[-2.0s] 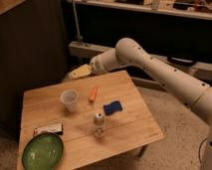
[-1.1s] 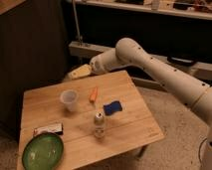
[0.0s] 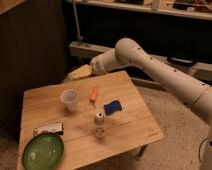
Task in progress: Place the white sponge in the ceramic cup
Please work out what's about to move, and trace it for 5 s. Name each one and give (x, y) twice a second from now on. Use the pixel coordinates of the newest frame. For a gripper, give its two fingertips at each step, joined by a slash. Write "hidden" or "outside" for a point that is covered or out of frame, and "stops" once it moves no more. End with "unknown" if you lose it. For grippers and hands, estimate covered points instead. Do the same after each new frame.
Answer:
robot's right gripper: (71, 76)/(87, 70) (74, 74)/(90, 64) (89, 71)/(99, 51) (90, 71)/(99, 51) (93, 81)/(101, 61) (103, 97)/(110, 77) (109, 101)/(113, 82) (109, 102)/(113, 84) (112, 107)/(112, 86) (115, 112)/(110, 91) (114, 114)/(108, 95)

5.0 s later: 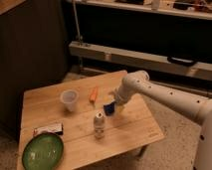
blue and white sponge: (113, 108) (113, 108) (113, 109) (112, 106) (110, 103) (109, 99) (100, 93) (89, 88) (77, 86) (69, 88) (65, 94)
robot's right gripper: (114, 114)/(108, 95) (112, 116)/(106, 98) (110, 118)/(105, 100) (108, 114)/(106, 106) (107, 109)/(107, 108) (104, 96)/(104, 95) (95, 88)/(95, 87) (84, 83)/(84, 82) (74, 83)/(74, 81) (65, 85)/(65, 84) (63, 92)/(63, 91)

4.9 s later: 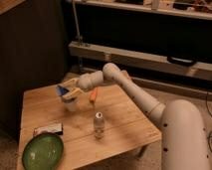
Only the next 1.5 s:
blue and white sponge: (65, 93) (66, 97) stops
robot's right gripper: (63, 91)/(63, 90) (63, 95)/(63, 94) (62, 100)/(61, 93) (64, 105)/(62, 90)

